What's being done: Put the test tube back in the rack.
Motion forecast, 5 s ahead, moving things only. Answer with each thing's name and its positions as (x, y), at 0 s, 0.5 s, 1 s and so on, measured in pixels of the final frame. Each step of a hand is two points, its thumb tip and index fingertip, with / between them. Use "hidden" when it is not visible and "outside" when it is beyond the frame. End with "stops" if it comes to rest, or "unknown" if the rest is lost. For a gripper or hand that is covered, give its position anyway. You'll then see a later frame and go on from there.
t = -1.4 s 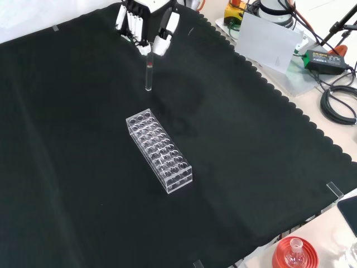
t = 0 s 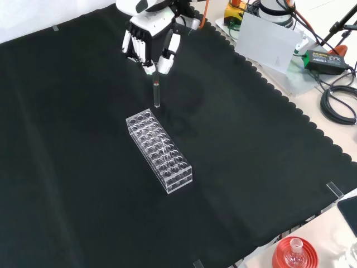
clear glass test tube: (156, 85) (153, 88) (152, 95) (152, 97) (150, 99) (150, 100) (150, 102) (150, 104) (151, 107) (152, 109) (152, 111)
white five-fingered robot hand: (162, 70)/(151, 71) (160, 74)/(148, 75) (157, 82)/(146, 83) (156, 84)/(145, 85) (155, 86)/(144, 88) (155, 88)/(144, 89) (155, 89)/(144, 90) (156, 92)/(146, 94) (158, 95)/(147, 97) (159, 97)/(149, 99) (160, 98)/(149, 100)

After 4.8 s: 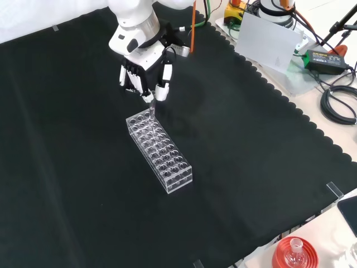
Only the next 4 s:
clear glass test tube: (152, 110) (153, 112) (153, 113) (153, 115) (153, 116) (154, 118) (155, 120) stops
white five-fingered robot hand: (160, 98)/(149, 100) (160, 99)/(150, 101) (160, 101)/(150, 103) (160, 103)/(150, 106) (158, 104)/(148, 107) (158, 106)/(148, 108) (160, 109)/(150, 111) (166, 109)/(146, 114) (174, 107)/(138, 117)

